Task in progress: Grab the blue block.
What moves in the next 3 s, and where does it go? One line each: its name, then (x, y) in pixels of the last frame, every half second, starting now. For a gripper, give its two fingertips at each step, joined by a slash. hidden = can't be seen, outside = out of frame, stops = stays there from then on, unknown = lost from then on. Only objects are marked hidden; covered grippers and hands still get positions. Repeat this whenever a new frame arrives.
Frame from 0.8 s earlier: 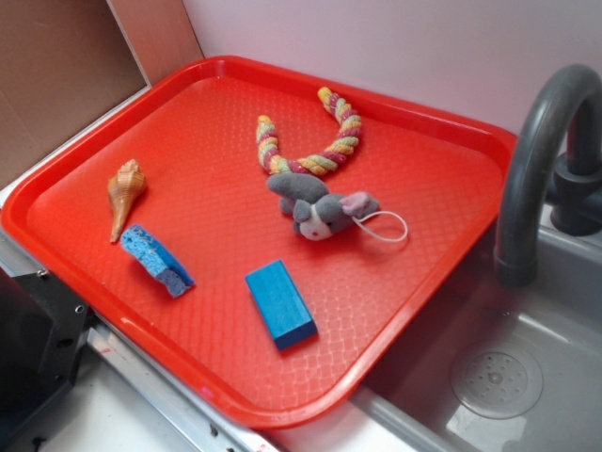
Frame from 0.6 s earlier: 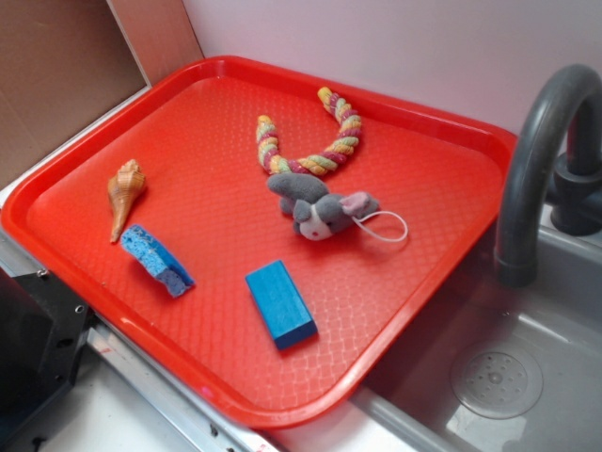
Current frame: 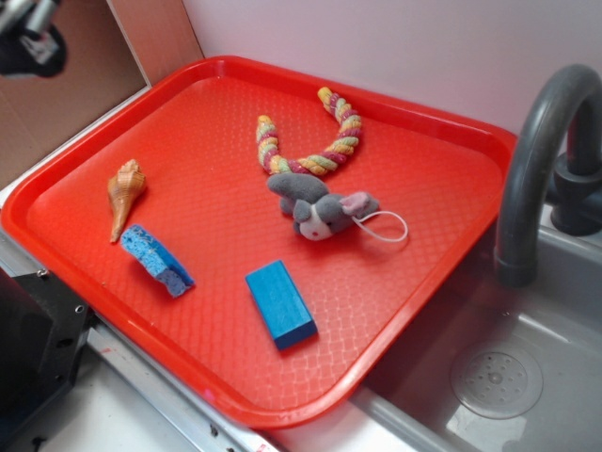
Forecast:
robot's right gripper: outside/(43, 82) (106, 164)/(189, 138) (191, 243)/(280, 208) (221, 302)/(304, 267) (239, 321)/(319, 289) (260, 328)/(321, 305) (245, 308)/(303, 292)

